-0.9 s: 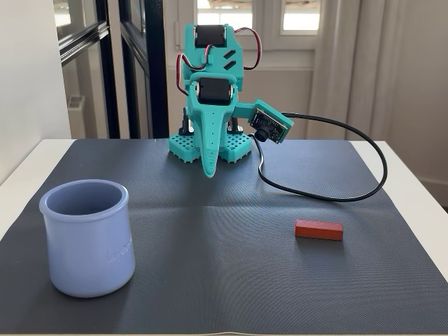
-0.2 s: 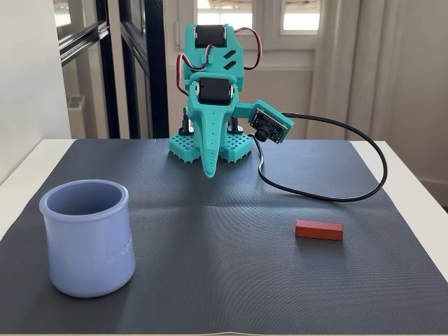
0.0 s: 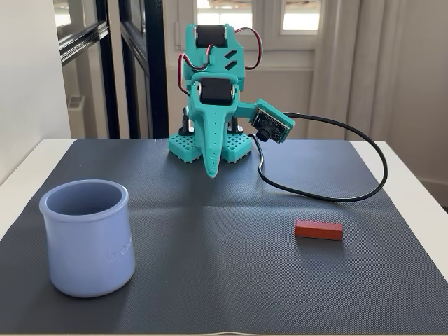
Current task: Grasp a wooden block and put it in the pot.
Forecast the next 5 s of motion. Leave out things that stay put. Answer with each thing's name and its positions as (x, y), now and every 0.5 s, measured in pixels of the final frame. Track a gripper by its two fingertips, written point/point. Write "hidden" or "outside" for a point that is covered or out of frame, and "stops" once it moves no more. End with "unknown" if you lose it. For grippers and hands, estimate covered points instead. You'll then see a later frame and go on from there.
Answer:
red wooden block: (318, 230) (318, 230) (318, 230) (318, 230) (318, 230) (318, 230) (320, 225) (305, 188) (167, 153) (101, 138) (96, 158)
gripper: (213, 176)/(213, 176) (247, 168)/(247, 168) (304, 168)/(304, 168) (336, 200)/(335, 203) (337, 218)/(335, 224) (323, 233)/(320, 240) (320, 230)/(318, 233) (301, 195)/(298, 196) (166, 161)/(158, 158) (104, 145)/(95, 141) (96, 172)/(87, 169)

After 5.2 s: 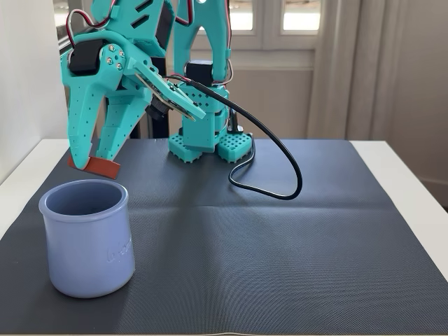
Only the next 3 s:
gripper: (95, 174)/(86, 171) (81, 171)/(79, 170) (170, 102)/(170, 102) (220, 132)/(220, 132) (218, 168)/(218, 168) (219, 175)/(219, 174) (219, 175)/(219, 175)

